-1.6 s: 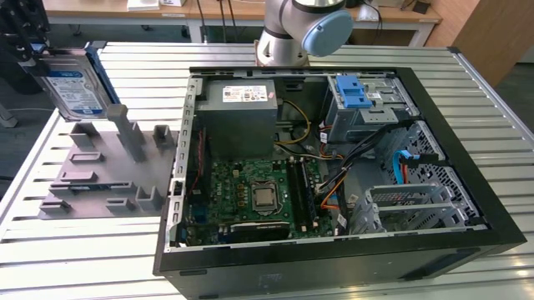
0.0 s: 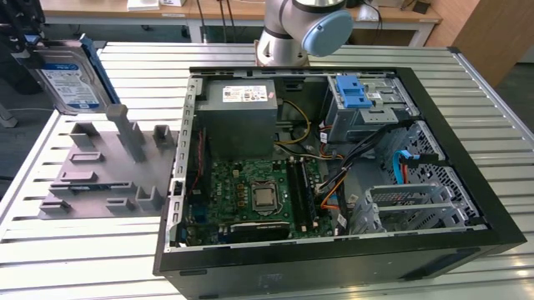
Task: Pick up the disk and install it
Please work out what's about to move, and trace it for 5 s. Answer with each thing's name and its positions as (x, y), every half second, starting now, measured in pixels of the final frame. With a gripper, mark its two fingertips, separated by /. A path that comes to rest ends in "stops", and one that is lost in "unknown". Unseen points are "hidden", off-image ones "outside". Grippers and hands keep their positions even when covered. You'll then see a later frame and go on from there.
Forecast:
hard disk in blue caddy: (72, 78) (67, 72) (63, 65) (58, 58) (54, 51) (50, 44) (46, 37) (42, 31) (39, 25) stops
gripper: (46, 61)/(39, 71) (43, 55)/(35, 66) (37, 47)/(29, 57) (32, 39)/(23, 49) (26, 30)/(17, 40) (21, 22)/(12, 32) (16, 15)/(7, 25) (12, 8)/(2, 18) (7, 1)/outside stops

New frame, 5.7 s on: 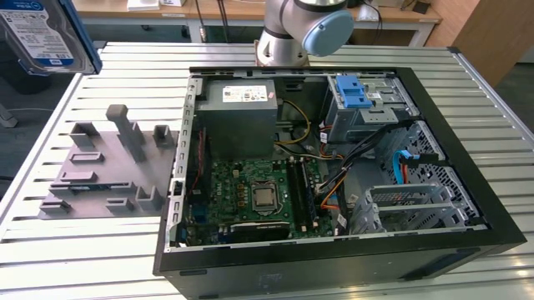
hard disk in blue caddy: (39, 25) (44, 27) (45, 28) (43, 31) (42, 34) (43, 36) (50, 37) (51, 38) (52, 40) (53, 43) (58, 43)
gripper: (6, 1)/outside (11, 1)/(0, 11) (11, 3)/(1, 13) (10, 5)/outside (7, 9)/outside (9, 10)/outside (15, 10)/(4, 21) (17, 12)/(6, 23) (17, 15)/(6, 26) (17, 17)/(6, 29) (24, 17)/(14, 29)

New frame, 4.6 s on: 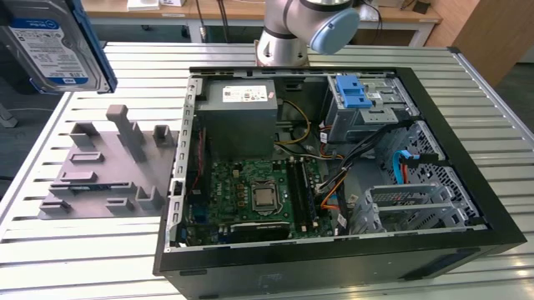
hard disk in blue caddy: (53, 43) (60, 43) (66, 43) (71, 43) (77, 43) (83, 43) (90, 43) (96, 43) (103, 43) (110, 44) (117, 44)
gripper: (18, 17)/(7, 29) (26, 17)/(15, 29) (32, 17)/(22, 29) (38, 18)/(28, 29) (45, 18)/(35, 29) (51, 18)/(42, 29) (59, 18)/(50, 29) (66, 18)/(57, 29) (73, 18)/(65, 29) (80, 18)/(73, 29) (88, 18)/(81, 29)

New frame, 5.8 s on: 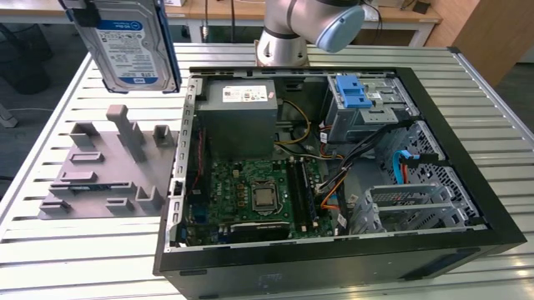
hard disk in blue caddy: (128, 44) (134, 44) (141, 44) (148, 44) (155, 44) (162, 44) (169, 44) (175, 44) (182, 44) (188, 44) (195, 44)
gripper: (100, 18)/(93, 29) (107, 18)/(100, 29) (114, 18)/(107, 29) (121, 18)/(115, 29) (128, 18)/(122, 29) (135, 18)/(130, 29) (142, 18)/(137, 29) (149, 18)/(145, 29) (156, 18)/(152, 29) (163, 18)/(160, 29) (170, 18)/(167, 29)

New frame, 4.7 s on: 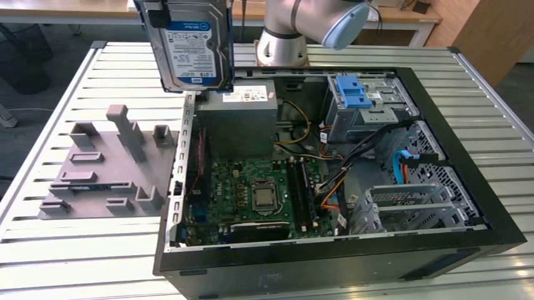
hard disk in blue caddy: (191, 44) (198, 44) (205, 44) (212, 44) (219, 44) (226, 44) (232, 44) (239, 44) (246, 44) (253, 44) (260, 45)
gripper: (166, 18)/(163, 29) (173, 18)/(170, 29) (181, 18)/(178, 29) (188, 19)/(185, 29) (195, 19)/(193, 29) (203, 19)/(201, 29) (210, 19)/(209, 29) (217, 19)/(216, 29) (224, 19)/(223, 29) (230, 19)/(229, 29) (241, 19)/(241, 29)

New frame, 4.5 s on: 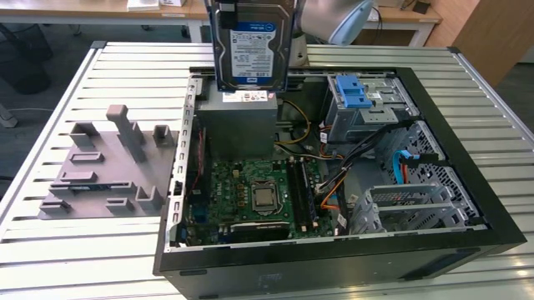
hard disk in blue caddy: (253, 44) (260, 45) (268, 45) (272, 47) (274, 50) (276, 54) (278, 57) (280, 61) (285, 64) (288, 69) (291, 74)
gripper: (230, 19)/(229, 29) (241, 19)/(241, 29) (248, 19)/(248, 29) (248, 19)/(248, 29) (248, 21)/(248, 31) (249, 28)/(249, 39) (249, 33)/(249, 44) (258, 33)/(258, 45) (262, 36)/(263, 48) (263, 42)/(264, 55) (264, 47)/(266, 60)

